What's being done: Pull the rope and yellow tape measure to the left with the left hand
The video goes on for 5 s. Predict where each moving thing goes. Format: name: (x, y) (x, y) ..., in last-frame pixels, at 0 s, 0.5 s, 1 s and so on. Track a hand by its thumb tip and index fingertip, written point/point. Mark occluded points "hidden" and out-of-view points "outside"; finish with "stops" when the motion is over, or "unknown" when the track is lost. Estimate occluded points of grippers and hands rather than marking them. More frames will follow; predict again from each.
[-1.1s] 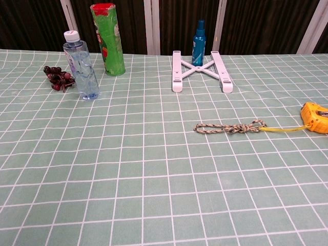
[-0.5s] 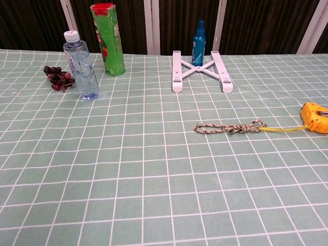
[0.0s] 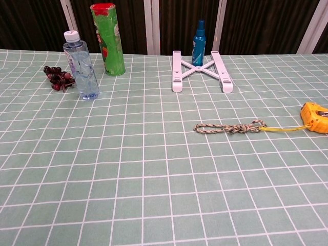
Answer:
yellow tape measure: (316, 118) (316, 118) (316, 118) (316, 118) (316, 118) (316, 118) (316, 118) (316, 118) (316, 118) (316, 118) (281, 120)
braided rope: (232, 128) (232, 128) (232, 128) (232, 128) (232, 128) (232, 128) (232, 128) (232, 128) (232, 128) (232, 122) (188, 109)
left robot hand: outside (15, 90)/(41, 24) (91, 84)/(109, 41) (152, 104)/(163, 78) (186, 118)/(192, 103) (204, 129)/(207, 119) (207, 136)/(211, 127) (207, 138)/(210, 130) (206, 136)/(208, 130) (204, 125)/(206, 121) (160, 108)/(162, 105)

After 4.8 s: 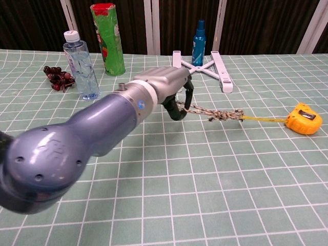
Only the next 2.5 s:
yellow tape measure: (303, 119) (248, 121) (173, 128) (121, 133) (88, 137) (85, 138)
braided rope: (211, 112) (153, 105) (66, 99) (30, 105) (9, 117) (11, 139)
left robot hand: (184, 113)/(186, 110) (123, 101)/(125, 97) (28, 91)/(30, 87) outside outside outside

